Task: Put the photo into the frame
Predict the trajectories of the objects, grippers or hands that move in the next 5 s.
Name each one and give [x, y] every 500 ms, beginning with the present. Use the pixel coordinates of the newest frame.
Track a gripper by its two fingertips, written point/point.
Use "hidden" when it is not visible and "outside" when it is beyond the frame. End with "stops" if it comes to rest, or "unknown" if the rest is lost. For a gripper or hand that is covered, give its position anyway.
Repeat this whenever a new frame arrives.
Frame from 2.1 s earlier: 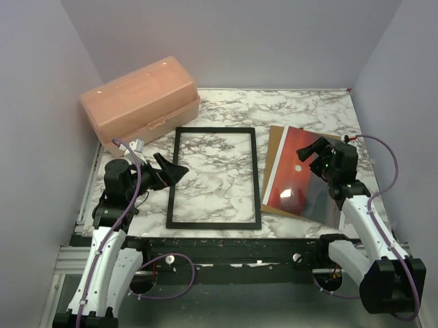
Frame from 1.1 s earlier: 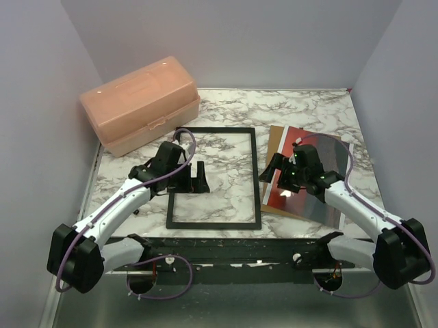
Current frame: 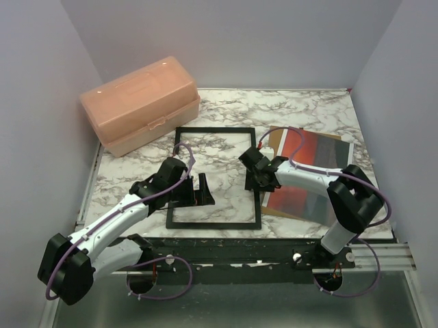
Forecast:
wooden picture frame: [214, 178] [216, 180] [235, 186] [235, 187] [226, 181] [220, 176] [220, 176] [219, 176] [215, 176] [209, 176] [207, 179]
robot's left gripper: [194, 204]/[214, 202] [194, 205]/[214, 202] [194, 206]/[215, 204] [201, 206]/[221, 205] [206, 206]/[226, 206] [218, 214]/[238, 216] [231, 216]/[252, 223] [234, 220]/[241, 222] [233, 219]/[237, 220] [227, 218]/[231, 219] [223, 219]/[227, 221]
robot's right gripper: [249, 188]/[262, 190] [256, 191]/[261, 191] [275, 200]/[279, 201] [269, 204]/[281, 206] [247, 201]/[258, 204] [243, 192]/[254, 196] [261, 189]/[271, 196] [263, 189]/[272, 196] [259, 189]/[272, 200] [254, 178]/[265, 189] [248, 169]/[254, 181]

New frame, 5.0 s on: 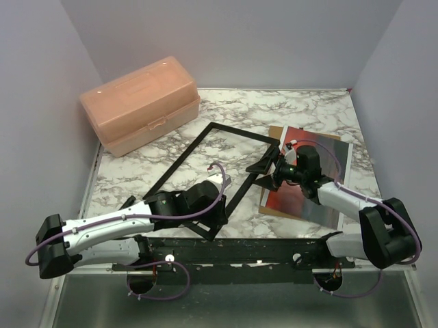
wooden picture frame: [207, 179] [207, 178] [221, 169] [231, 159] [228, 162] [219, 166] [222, 161] [216, 163] [210, 165] stops
robot's left gripper: [223, 219]/[227, 221] [219, 218]/[225, 222] [219, 189]/[243, 202] [232, 180]/[253, 195] [229, 188]/[235, 193] [222, 179]/[228, 183] [205, 160]/[212, 162] [184, 164]/[190, 164] [183, 167]/[188, 166] [182, 168]/[187, 167] [181, 170]/[186, 169]
robot's right gripper: [248, 169]/[254, 181] [251, 171]/[253, 175] [257, 161]/[259, 164] [265, 151]/[268, 154] [266, 152]/[268, 155] [264, 143]/[273, 158] [263, 153]/[273, 166] [260, 172]/[273, 185] [254, 183]/[265, 194] [235, 189]/[243, 195] [242, 192]/[244, 193]

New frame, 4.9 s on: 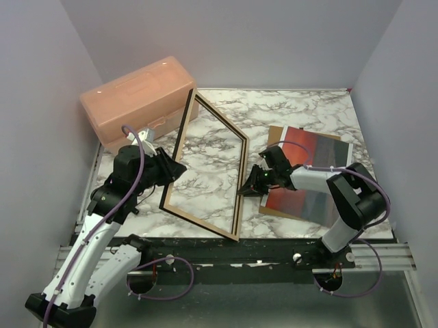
wooden picture frame: [208, 165] [224, 169] [244, 180] [244, 181] [238, 179] [235, 179] [234, 179] [228, 178] [217, 176] [210, 177] [209, 177]
robot's left gripper: [181, 169]/[185, 167] [190, 173]/[194, 172] [205, 182]/[210, 180] [203, 187]/[208, 186] [198, 186]/[203, 185] [189, 192]/[202, 190] [174, 195]/[197, 191] [169, 189]/[192, 186] [172, 193]/[195, 190] [175, 196]/[197, 193] [176, 197]/[198, 195]
robot's right gripper: [239, 193]/[241, 194] [262, 192]/[264, 193] [283, 200]/[286, 201] [272, 198]/[285, 203] [270, 195]/[278, 199] [272, 194]/[276, 196] [273, 194]/[277, 196] [269, 188]/[273, 189] [256, 183]/[260, 184] [247, 184]/[252, 184] [248, 182]/[252, 182]

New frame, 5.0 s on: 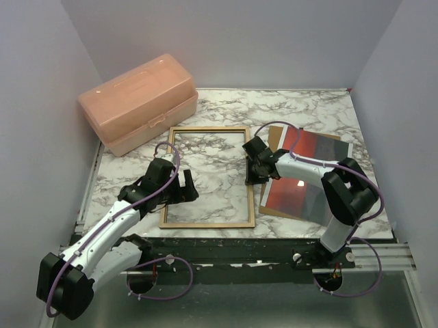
robot's left gripper: [176, 197]/[198, 195] [178, 198]/[200, 195] [178, 198]/[200, 196] [188, 195]/[210, 194] [226, 188]/[248, 190] [255, 178]/[277, 181] [269, 174]/[290, 176] [267, 177]/[288, 178] [271, 178]/[291, 178] [274, 167]/[294, 168] [257, 172]/[278, 172]
robot's right gripper: [248, 182]/[252, 182] [250, 181]/[254, 181] [250, 182]/[259, 183] [246, 177]/[266, 181] [278, 175]/[295, 186] [314, 170]/[327, 189] [340, 179]/[349, 201] [336, 179]/[346, 200] [334, 176]/[344, 197] [328, 175]/[338, 196] [328, 175]/[338, 196]

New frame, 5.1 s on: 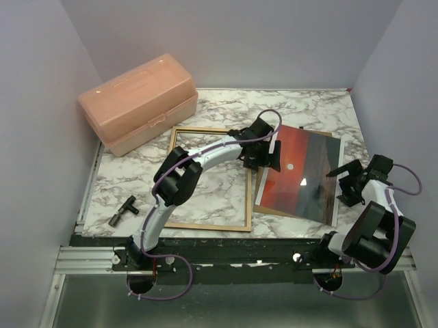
robot's left gripper: [258, 169]/[279, 170] [261, 170]/[281, 170] [268, 175]/[286, 173] [252, 170]/[273, 171] [250, 170]/[271, 172] [253, 172]/[274, 175] [254, 175]/[275, 175] [257, 168]/[278, 168] [243, 166]/[264, 165] [259, 167]/[280, 169] [253, 177]/[274, 180]
robot's right gripper: [328, 175]/[338, 196] [328, 175]/[337, 195] [324, 174]/[334, 194] [324, 174]/[333, 194] [324, 174]/[333, 194] [324, 174]/[333, 194] [323, 174]/[333, 194] [323, 172]/[333, 192] [321, 168]/[329, 187] [325, 175]/[334, 195] [325, 174]/[334, 194]

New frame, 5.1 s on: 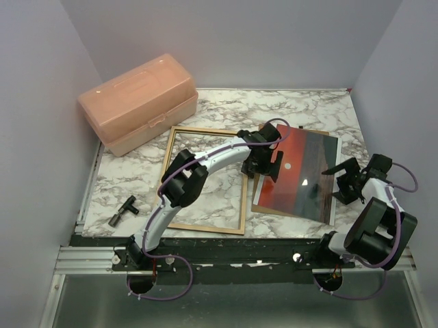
robot's left gripper: [253, 177]/[275, 181] [258, 180]/[279, 182] [264, 170]/[285, 172] [256, 182]/[277, 184] [256, 183]/[277, 185] [257, 182]/[277, 182] [258, 170]/[279, 169] [253, 167]/[273, 166] [224, 176]/[246, 174] [200, 182]/[224, 182] [210, 183]/[229, 180]
robot's right gripper: [324, 173]/[333, 194] [318, 172]/[326, 192] [317, 175]/[325, 195] [328, 177]/[338, 197] [328, 174]/[337, 194] [326, 170]/[335, 189] [319, 176]/[328, 195] [311, 175]/[318, 195] [290, 177]/[299, 195] [292, 180]/[303, 198] [282, 174]/[293, 190]

